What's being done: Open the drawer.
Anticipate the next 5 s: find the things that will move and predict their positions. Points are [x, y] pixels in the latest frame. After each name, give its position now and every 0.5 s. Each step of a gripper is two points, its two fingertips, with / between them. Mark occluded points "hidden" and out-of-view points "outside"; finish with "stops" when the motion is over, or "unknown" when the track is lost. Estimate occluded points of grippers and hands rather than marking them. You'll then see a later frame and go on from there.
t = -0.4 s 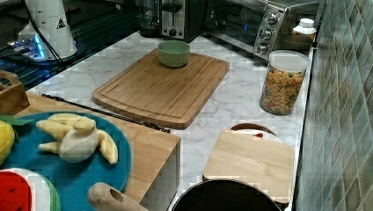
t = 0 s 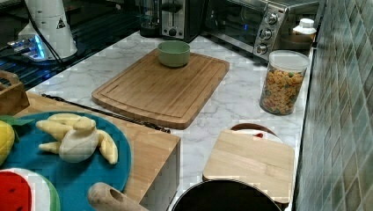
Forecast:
wooden drawer with black handle: [71, 149] [71, 149] [71, 149] [71, 149] [71, 149] [71, 149] [71, 149] [71, 149] [71, 149] [72, 148] [77, 143]
black robot gripper: outside outside outside [143, 47]/[168, 39] [122, 68]/[149, 58] [101, 90]/[130, 78] [98, 101]/[126, 87] [101, 110]/[128, 95] [104, 119]/[131, 108] [104, 124]/[130, 118] [107, 118]/[134, 114]

